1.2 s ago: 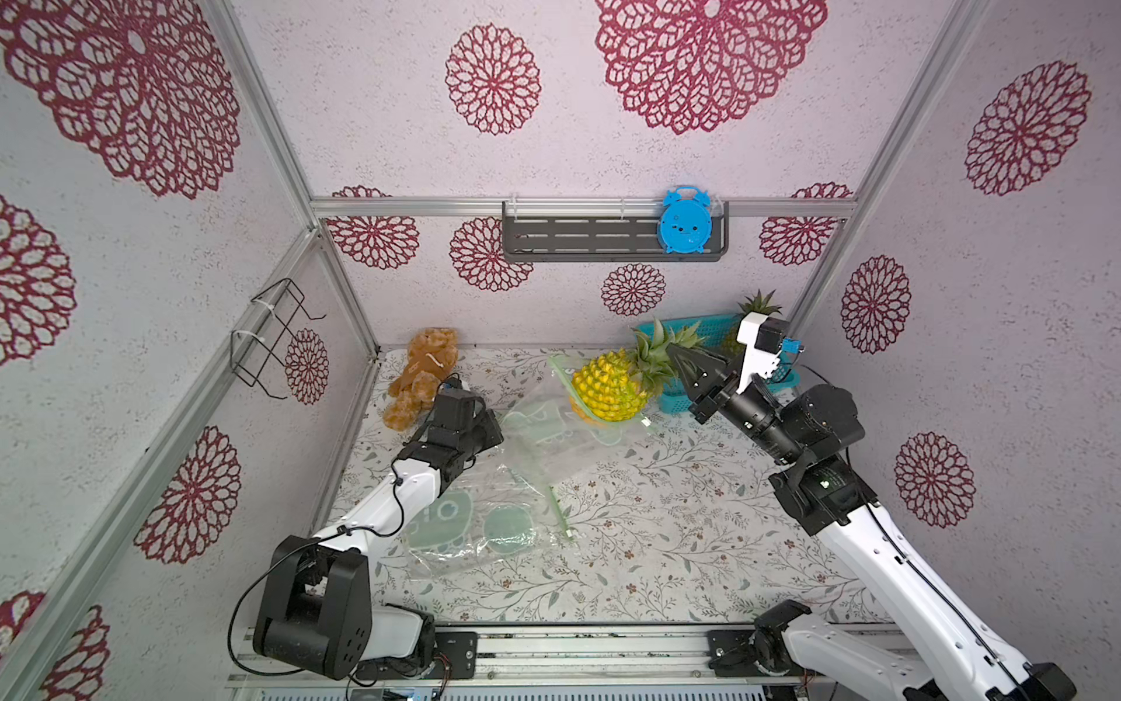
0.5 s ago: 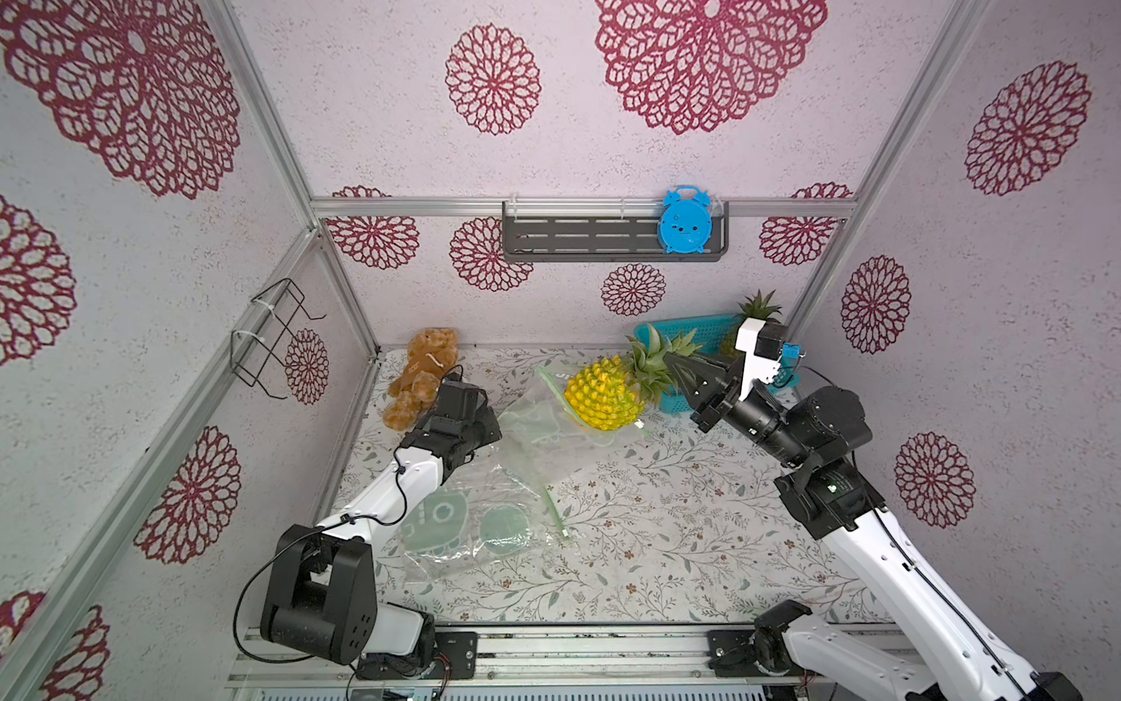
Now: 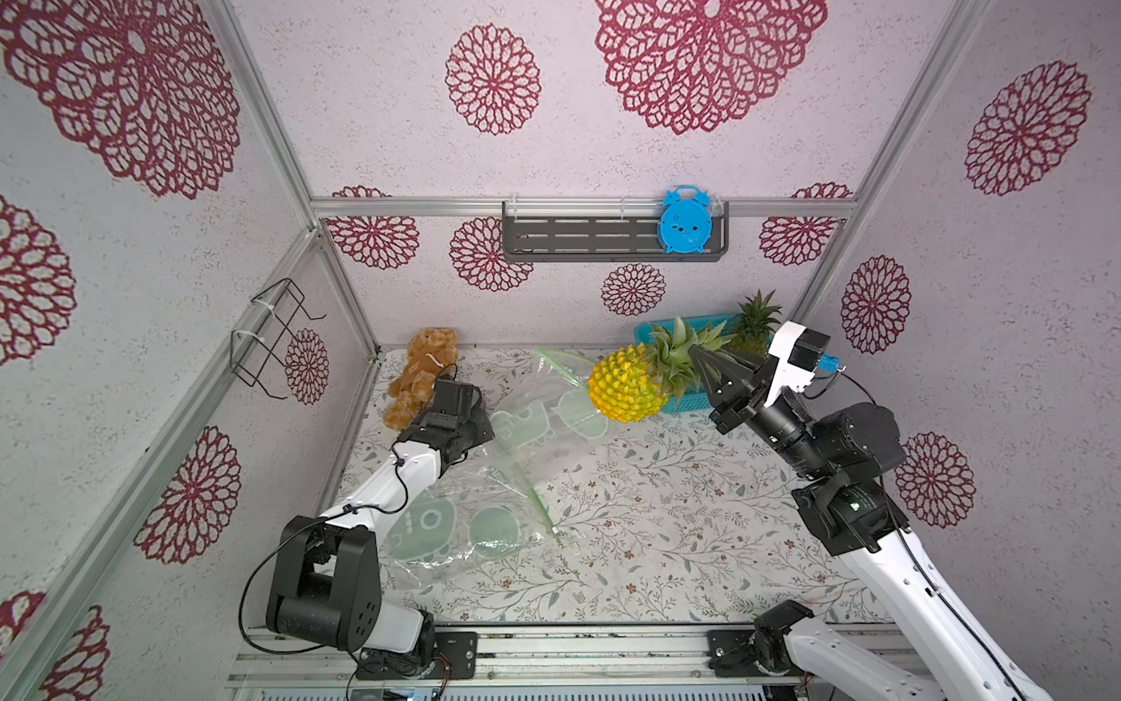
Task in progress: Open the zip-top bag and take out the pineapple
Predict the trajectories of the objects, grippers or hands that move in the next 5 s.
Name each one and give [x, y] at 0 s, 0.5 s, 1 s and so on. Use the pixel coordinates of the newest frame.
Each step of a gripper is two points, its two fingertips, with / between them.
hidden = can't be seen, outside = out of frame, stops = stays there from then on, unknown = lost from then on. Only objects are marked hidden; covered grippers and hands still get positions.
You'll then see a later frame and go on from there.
yellow pineapple: [646, 373] [685, 375] [723, 399] [730, 430] [735, 434] [724, 422] [710, 388] [704, 359] [706, 347] [701, 343] [683, 356]
clear zip-top bag with green seal: [560, 412] [575, 422] [560, 440] [565, 441] [568, 439] stops
robot's left gripper: [477, 427]/[478, 426] [491, 416]/[492, 416] [496, 389]/[497, 389] [503, 391]/[504, 391] [505, 386]/[508, 384] [488, 384]/[512, 371] [467, 397]/[495, 387] [450, 416]/[483, 414] [447, 424]/[480, 424] stops
robot's right gripper: [693, 346]/[697, 342] [719, 345]/[724, 343] [750, 371]/[755, 370] [749, 393]/[755, 392] [753, 394]/[758, 394] [741, 384]/[746, 383] [740, 348]/[744, 348] [746, 316]/[749, 317] [744, 308]/[747, 309] [725, 303]/[729, 303] [697, 315]/[701, 315]

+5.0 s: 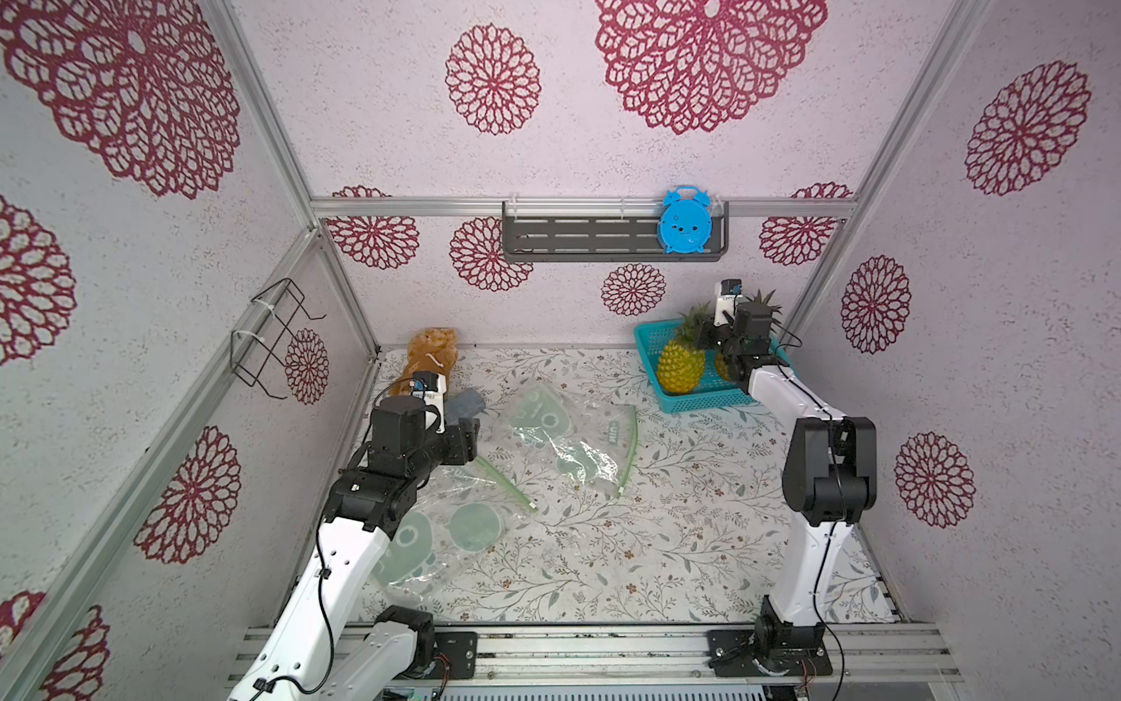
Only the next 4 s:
robot's left gripper: [444, 423]/[478, 423] [443, 423]/[476, 423] [443, 423]/[477, 423] [441, 424]/[476, 423] [419, 416]/[456, 407] [392, 434]/[429, 422] [373, 452]/[417, 440] [390, 449]/[434, 441] [393, 436]/[436, 429]
robot's right gripper: [697, 315]/[701, 315] [695, 316]/[699, 315] [692, 313]/[707, 312] [706, 305]/[730, 304] [724, 338]/[751, 338] [743, 389]/[772, 392] [750, 443]/[780, 449] [746, 452]/[777, 459] [733, 452]/[770, 459]

